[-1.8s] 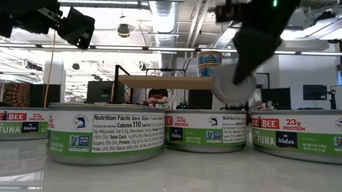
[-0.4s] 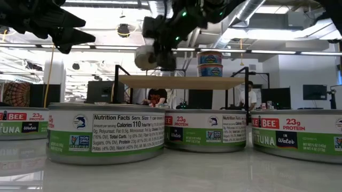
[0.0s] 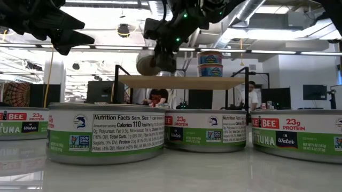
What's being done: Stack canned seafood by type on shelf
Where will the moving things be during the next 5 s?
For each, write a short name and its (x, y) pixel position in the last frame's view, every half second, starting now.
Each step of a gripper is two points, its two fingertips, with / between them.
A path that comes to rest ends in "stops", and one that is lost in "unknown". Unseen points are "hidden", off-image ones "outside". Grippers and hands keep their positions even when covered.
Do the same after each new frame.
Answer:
green and white tuna can: (149, 63) (151, 65) (150, 66) (151, 68) (153, 72) (156, 74) stops
green and white tuna can: (307, 135) (307, 135) (307, 135) (307, 135) (307, 135) (307, 135) (307, 135) (307, 135) (308, 135) (311, 135) (311, 116)
robot's left gripper: (93, 40)/(85, 27) (93, 39)/(85, 26) (93, 38)/(84, 26) (92, 38)/(83, 25) (92, 37)/(82, 24) (91, 39)/(80, 26) (92, 38)/(82, 25) (93, 31)/(83, 17) (89, 33)/(76, 17) (87, 34)/(74, 18) (87, 35)/(74, 18)
robot's right gripper: (152, 65)/(153, 55) (151, 68)/(152, 58) (147, 68)/(150, 58) (144, 64)/(148, 54) (147, 66)/(151, 56) (143, 53)/(147, 45) (212, 60)/(215, 69) (271, 81)/(269, 97) (301, 102)/(297, 110) (311, 132)/(309, 135) (300, 139)/(300, 138)

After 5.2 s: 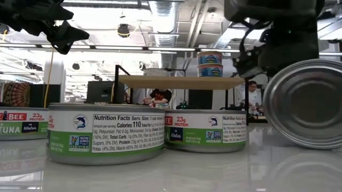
green and white tuna can: (310, 104) (307, 104) (306, 104) (305, 105) (301, 105) (265, 80) (191, 39) (154, 41) (154, 53) (155, 58) (154, 59)
robot's left gripper: (87, 35)/(73, 18) (87, 35)/(74, 19) (92, 31)/(81, 16) (92, 31)/(81, 17) (75, 24)/(50, 7) (78, 27)/(57, 11) (90, 35)/(77, 19) (83, 50)/(67, 35) (81, 50)/(65, 34) (82, 48)/(65, 31) (81, 44)/(63, 27)
robot's right gripper: (293, 132)/(294, 131) (270, 69)/(272, 71) (305, 7)/(290, 29) (305, 53)/(288, 69) (322, 111)/(300, 106) (296, 107)/(286, 102) (181, 37)/(181, 29) (155, 46)/(156, 39) (153, 55)/(154, 49) (156, 60)/(157, 54) (154, 64)/(156, 56)

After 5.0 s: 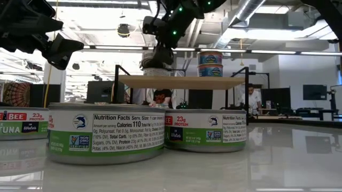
green and white tuna can: (204, 131) (204, 131) (204, 131) (204, 131) (204, 131) (204, 131) (204, 131) (204, 131) (223, 118) (243, 106) (236, 106)
robot's left gripper: (81, 44)/(63, 27) (80, 44)/(61, 26) (78, 43)/(59, 25) (77, 57)/(58, 41) (81, 48)/(65, 34) (83, 47)/(68, 33) (83, 47)/(68, 33) (83, 46)/(68, 32) (82, 46)/(67, 32) stops
robot's right gripper: (154, 64)/(156, 56) (152, 64)/(156, 53) (151, 62)/(155, 52) (145, 36)/(153, 38) (189, 65)/(195, 75) (210, 86)/(220, 101) (212, 101)/(222, 112) (229, 115)/(232, 119) (236, 124)/(237, 124) (246, 114)/(247, 114) (234, 41)/(234, 44)

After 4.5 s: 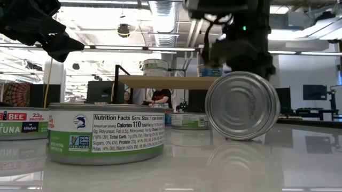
green and white tuna can: (243, 106) (236, 106) (230, 106) (224, 106) (227, 106) (218, 94) (202, 72) (185, 55) (164, 44) (156, 45) (155, 49)
robot's left gripper: (82, 46)/(66, 31) (82, 46)/(66, 31) (87, 44)/(74, 31) (88, 44)/(76, 33) (88, 45)/(75, 35) (87, 47)/(75, 36) (86, 22)/(71, 8) (89, 25)/(76, 16) (78, 20)/outside (75, 20)/outside (76, 20)/outside
robot's right gripper: (246, 114)/(247, 114) (234, 41)/(234, 44) outside/(228, 14) (204, 32)/(213, 51) (216, 79)/(224, 82) (232, 100)/(234, 99) (217, 82)/(217, 79) (175, 38)/(175, 30) (156, 35)/(156, 26) (157, 47)/(158, 39) (156, 53)/(158, 45)

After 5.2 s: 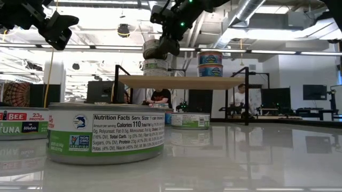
green and white tuna can: (191, 121) (191, 121) (191, 121) (191, 121) (191, 121) (191, 121) (191, 121) (204, 122) (206, 122) (207, 122) (210, 120)
robot's left gripper: (75, 20)/outside (75, 21)/outside (74, 22)/(51, 0) (72, 21)/outside (71, 44)/(51, 24) (76, 47)/(61, 30) (77, 44)/(61, 26) (76, 43)/(59, 26) (77, 36)/(60, 18) stops
robot's right gripper: (157, 55)/(159, 47) (158, 56)/(161, 48) (158, 55)/(161, 47) (159, 54)/(162, 46) (155, 50)/(158, 48) (197, 108)/(200, 107) (204, 117)/(206, 113) (216, 118)/(218, 113) (233, 125)/(236, 120) (222, 101)/(229, 100) (221, 115)/(227, 117)

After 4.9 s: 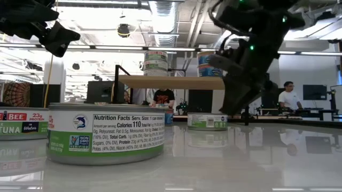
green and white tuna can: (207, 122) (221, 114) (230, 109) (229, 109) (230, 109) (230, 109) (230, 109) (225, 105) (201, 82) (160, 27) (162, 31)
robot's left gripper: (77, 36)/(59, 19) (77, 37)/(59, 20) (77, 39)/(58, 22) (74, 37)/(54, 20) (84, 42)/(70, 29) (85, 42)/(72, 29) (78, 40)/(61, 24) (78, 43)/(62, 28) (88, 40)/(79, 31) (89, 36)/(78, 31) (92, 33)/(85, 35)
robot's right gripper: (222, 114)/(229, 115) (229, 121)/(234, 121) (247, 127)/(251, 127) (237, 85)/(238, 86) (223, 66)/(217, 69) (234, 76)/(217, 78) (238, 100)/(219, 98) (230, 98)/(220, 97) (201, 73)/(198, 75) (163, 15)/(165, 23) (170, 21)/(173, 28)

